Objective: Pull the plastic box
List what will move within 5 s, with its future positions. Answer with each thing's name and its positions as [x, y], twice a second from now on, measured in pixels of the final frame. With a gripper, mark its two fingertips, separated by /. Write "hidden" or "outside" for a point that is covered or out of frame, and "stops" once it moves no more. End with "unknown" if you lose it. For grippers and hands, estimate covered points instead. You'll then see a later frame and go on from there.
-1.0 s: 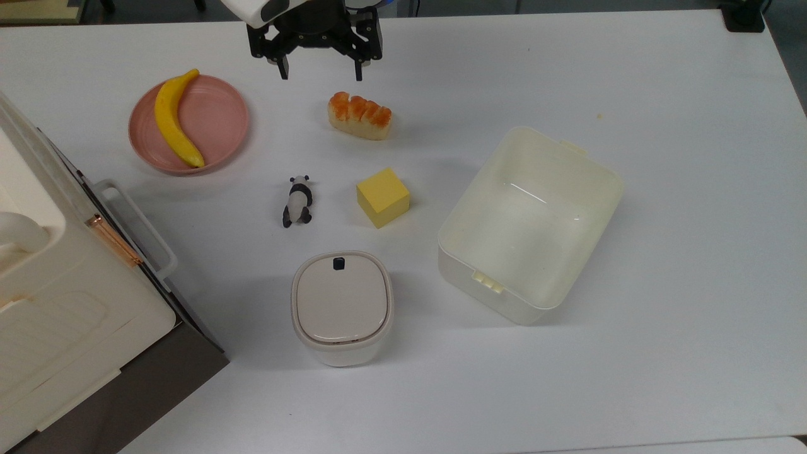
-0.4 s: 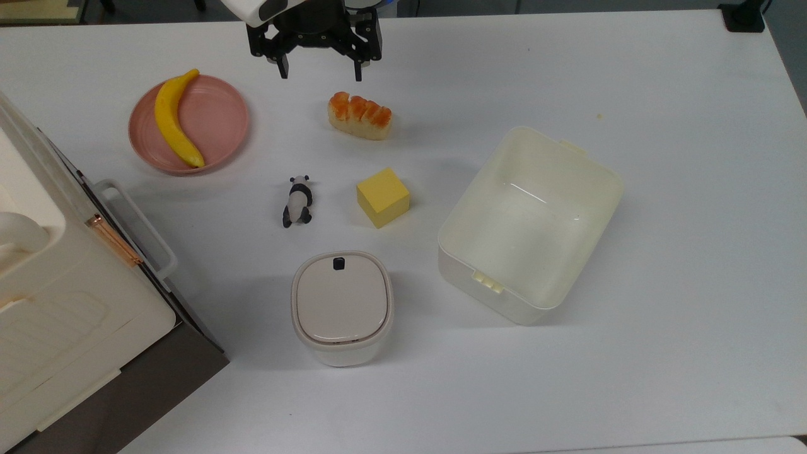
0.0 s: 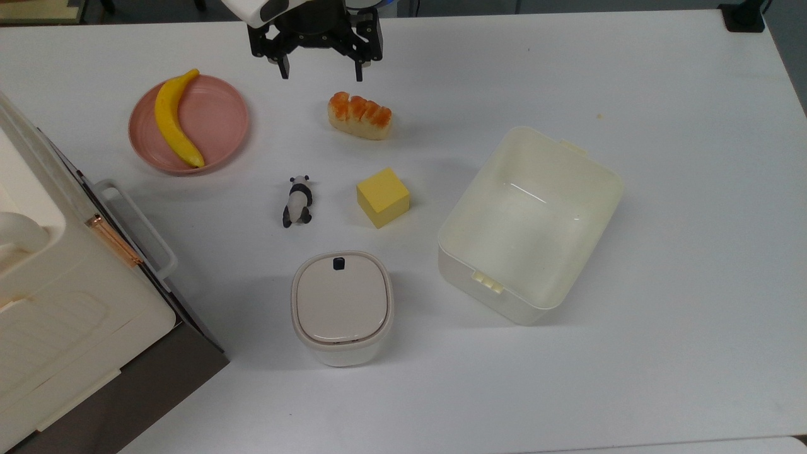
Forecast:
translucent plastic box: [530, 224] [530, 224] [530, 224] [530, 224] [530, 224] [530, 224] [530, 224] [530, 224] [530, 224] [521, 219] [499, 208]
gripper: [289, 75]/[356, 77] [288, 75]/[355, 77] [292, 76]/[358, 78] [316, 89]/[378, 73] [353, 113]/[398, 76] [403, 145]/[442, 106] [444, 178]/[477, 139] [471, 219]/[499, 180] [497, 219]/[520, 180] [472, 194]/[494, 151] [443, 171]/[466, 127]

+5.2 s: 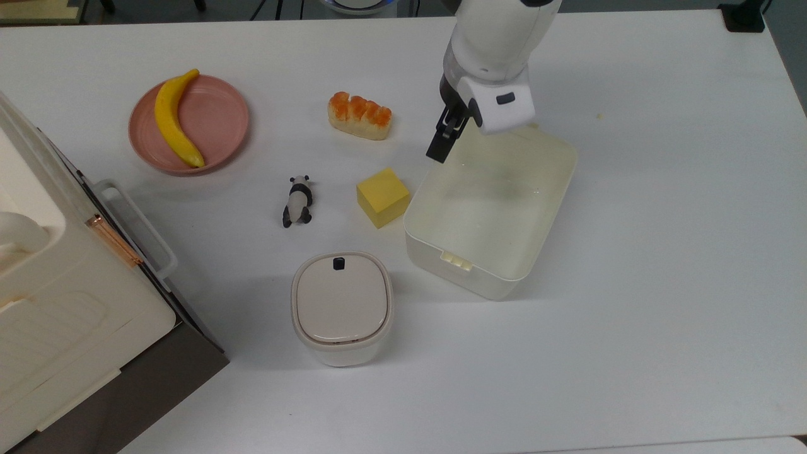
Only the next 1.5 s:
gripper: [437, 156]/[460, 110] [447, 136]/[481, 94] [368, 83]/[434, 68] [283, 62]/[353, 61]

